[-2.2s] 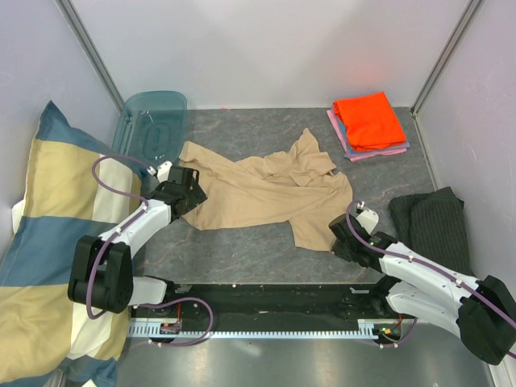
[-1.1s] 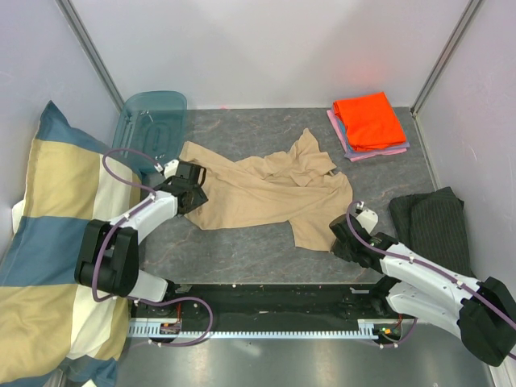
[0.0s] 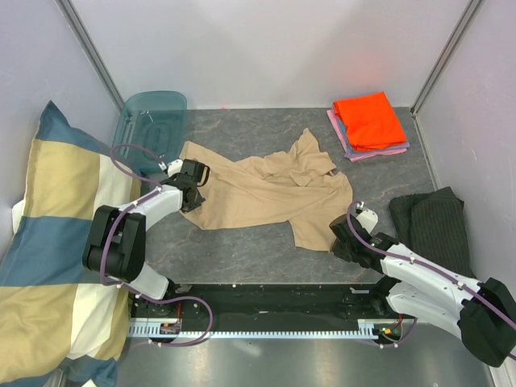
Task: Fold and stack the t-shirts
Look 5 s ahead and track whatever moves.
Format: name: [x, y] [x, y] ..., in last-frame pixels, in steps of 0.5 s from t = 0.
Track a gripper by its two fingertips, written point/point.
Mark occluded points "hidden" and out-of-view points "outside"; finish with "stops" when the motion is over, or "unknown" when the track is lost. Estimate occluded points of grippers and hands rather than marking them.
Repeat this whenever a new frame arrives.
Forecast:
tan t-shirt: [271, 190] [269, 186] [265, 180] [259, 196] [252, 211] [255, 183] [271, 152] [278, 160] [270, 187] [271, 193] [271, 195]
robot's left gripper: [192, 205]/[192, 205] [187, 190]/[187, 190] [170, 183]/[170, 183] [140, 151]/[140, 151] [145, 152]/[145, 152] [194, 101]/[194, 101] [173, 82]/[173, 82] [186, 192]/[186, 192] [181, 212]/[181, 212] [180, 226]/[180, 226] [180, 240]/[180, 240]
robot's right gripper: [334, 249]/[334, 249] [333, 227]/[333, 227] [352, 187]/[352, 187] [378, 162]/[378, 162] [372, 164]/[372, 164] [341, 109]/[341, 109] [375, 51]/[375, 51] [348, 190]/[348, 190] [350, 220]/[350, 220] [350, 241]/[350, 241] [350, 247]/[350, 247]

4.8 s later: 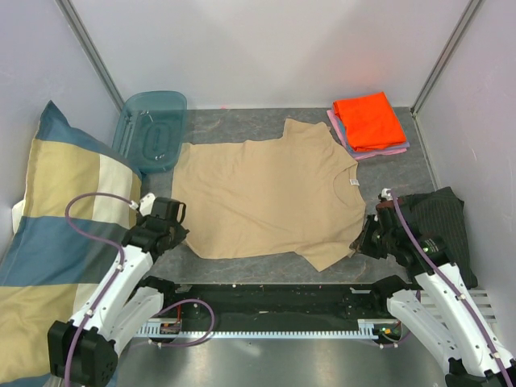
robot's left gripper: [181, 234]/[181, 234] [180, 243]/[180, 243] [173, 246]/[184, 233] [159, 217]/[177, 195] [167, 221]/[187, 202] [171, 222]/[191, 204] stops
robot's right gripper: [351, 247]/[351, 247] [348, 253]/[348, 253] [336, 248]/[359, 257] [324, 225]/[350, 229] [285, 267]/[311, 256] [305, 271]/[329, 266] [308, 269]/[327, 266] [302, 267]/[320, 264] [305, 267]/[321, 264] [304, 267]/[312, 265] [306, 266]/[306, 266]

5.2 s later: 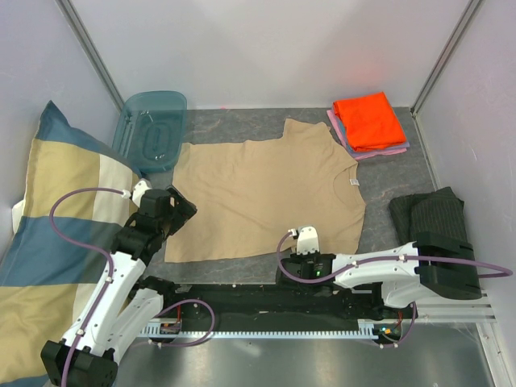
stack of folded shirts with orange top: [368, 126] [368, 126] [368, 126] [368, 126] [368, 126] [368, 126] [368, 126] [369, 126] [385, 126] [399, 126] [399, 126]
robot's left gripper: [173, 224]/[193, 205] [173, 223]/[192, 205] [173, 223]/[193, 204] [188, 186]/[210, 173] [202, 169]/[224, 159] [204, 173]/[225, 163] stops
robot's right gripper: [305, 267]/[305, 267] [291, 279]/[291, 279] [278, 273]/[305, 264] [297, 177]/[323, 179] [296, 158]/[320, 161] [302, 147]/[324, 151] [317, 125]/[338, 130] [315, 134]/[336, 139] [331, 131]/[352, 138] [353, 131]/[373, 140] [320, 118]/[342, 123]

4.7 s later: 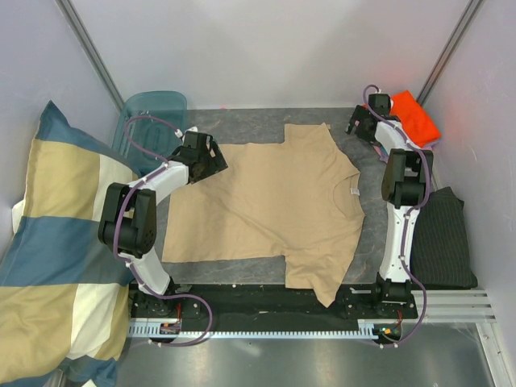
tan t-shirt: [268, 206] [268, 206] [268, 206] [273, 200] [283, 191] stops
robot's left gripper: [204, 175]/[225, 166] [204, 175]/[224, 166] [203, 175]/[223, 166] [200, 176]/[220, 166] [200, 177]/[220, 167] [201, 168]/[221, 158] [199, 174]/[221, 164] [186, 179]/[207, 167] [184, 184]/[203, 173] [188, 193]/[207, 182] [190, 194]/[209, 184]
robot's right gripper: [350, 133]/[370, 142] [311, 122]/[333, 125] [307, 139]/[326, 143] [311, 130]/[330, 135] [325, 123]/[343, 130] [320, 108]/[337, 114] [313, 141]/[338, 144] [352, 146]/[381, 153] [349, 195]/[377, 206] [331, 249]/[359, 259] [310, 243]/[338, 250]

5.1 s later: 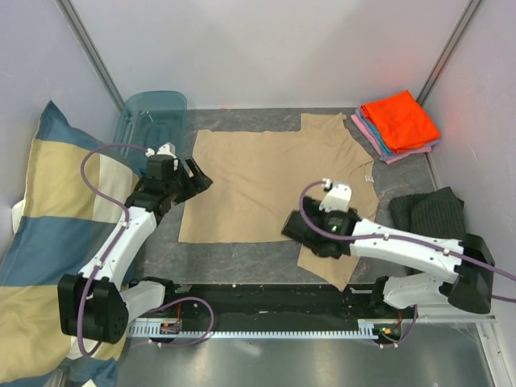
tan t-shirt: [284, 190] [284, 190] [283, 190] [281, 188] [279, 186] [278, 183] stops
robot's left gripper: [192, 191]/[211, 181] [207, 150]/[225, 141] [224, 151]/[240, 145] [221, 154]/[238, 148] [212, 151]/[228, 143] [212, 147]/[228, 139] [211, 142]/[228, 134] [206, 131]/[229, 122] [216, 199]/[240, 194] [216, 201]/[240, 196] [219, 205]/[243, 200]
robot's right gripper: [308, 218]/[337, 226] [294, 154]/[319, 154] [298, 145]/[320, 142] [291, 148]/[313, 145] [286, 143]/[308, 140] [287, 139]/[308, 137] [289, 136]/[310, 134] [307, 121]/[335, 122] [329, 219]/[358, 228] [331, 250]/[357, 261] [327, 256]/[345, 267]

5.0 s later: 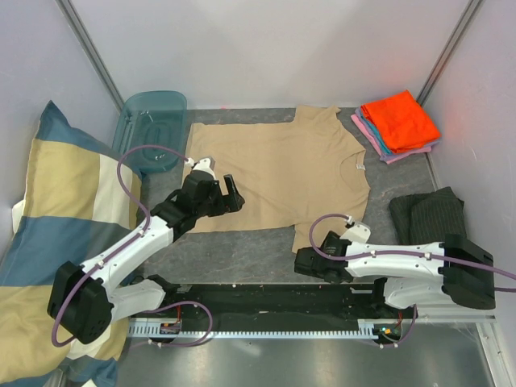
robot's left gripper: [219, 205]/[243, 200] [221, 208]/[244, 204] [222, 208]/[245, 204] [221, 208]/[245, 204] [222, 210]/[245, 206] [222, 211]/[246, 207] stops
robot's right gripper: [327, 256]/[345, 267] [330, 266]/[347, 275] [333, 269]/[348, 277] [325, 264]/[343, 272] [335, 266]/[351, 273] [337, 270]/[351, 275] [335, 267]/[350, 272] [337, 262]/[354, 269] [334, 260]/[351, 269] [325, 260]/[339, 268] [322, 262]/[334, 270]

